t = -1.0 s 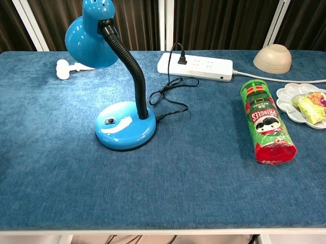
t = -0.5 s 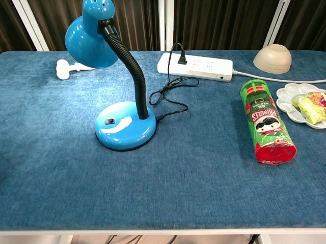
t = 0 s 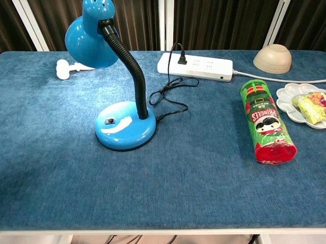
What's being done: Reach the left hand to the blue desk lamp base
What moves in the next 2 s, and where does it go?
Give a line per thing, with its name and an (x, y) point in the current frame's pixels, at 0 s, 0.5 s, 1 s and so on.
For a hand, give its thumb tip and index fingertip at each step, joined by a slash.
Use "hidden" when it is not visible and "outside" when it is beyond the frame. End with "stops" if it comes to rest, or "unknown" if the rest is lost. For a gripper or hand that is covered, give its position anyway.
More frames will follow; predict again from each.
left robot hand: outside (31, 128)/(63, 83) (71, 148)/(100, 115) (78, 150)/(107, 119) (82, 152)/(111, 121)

